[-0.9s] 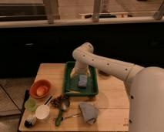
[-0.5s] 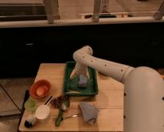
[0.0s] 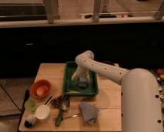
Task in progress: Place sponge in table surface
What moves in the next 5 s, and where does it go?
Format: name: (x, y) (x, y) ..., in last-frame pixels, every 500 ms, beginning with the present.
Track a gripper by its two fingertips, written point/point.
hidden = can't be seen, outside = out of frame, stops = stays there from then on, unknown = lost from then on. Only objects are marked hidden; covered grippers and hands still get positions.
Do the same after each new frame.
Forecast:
blue sponge: (83, 81) (85, 81) (87, 81) (89, 80) (91, 80) (93, 80) (95, 80) (97, 80) stops
green plastic tray: (81, 79) (82, 79) (84, 79) (85, 80) (86, 80) (88, 80) (89, 80) (90, 80) stops
small wooden utensil: (73, 92) (75, 92) (76, 92) (78, 92) (79, 93) (81, 93) (82, 93) (84, 93) stops
dark red bowl: (107, 68) (107, 68) (108, 68) (109, 68) (109, 68) (110, 68) stops
robot's right gripper: (87, 83)/(73, 82) (86, 83)/(78, 82) (84, 82)/(83, 82) (85, 80)/(84, 80) (93, 81)/(84, 80) (97, 81)/(86, 78) (99, 81)/(89, 78) (101, 80)/(92, 77) (97, 80)/(95, 79) (97, 82)/(89, 81) (101, 83)/(86, 80)

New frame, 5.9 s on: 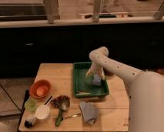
blue sponge: (97, 80) (97, 80) (96, 80) (95, 80) (95, 79) (95, 77) (96, 77) (100, 79) (106, 84) (113, 88) (117, 92)
robot's right gripper: (102, 81)/(87, 79) (102, 82)/(87, 80) (101, 83)/(87, 81) (98, 84)/(92, 83) (94, 82)/(94, 82) (94, 81)/(93, 81) (94, 81)/(93, 81) (98, 82)/(97, 82) (105, 86)/(104, 85) (111, 89)/(110, 89) (116, 94)/(115, 93)

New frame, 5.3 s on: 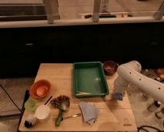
blue sponge: (119, 94) (120, 96) (118, 96) (118, 98) stops
robot's right gripper: (117, 96)/(116, 95) (122, 99)/(113, 96) (127, 101)/(110, 94) (128, 100)/(110, 94) (128, 99)/(111, 92) (129, 97)/(111, 90) stops

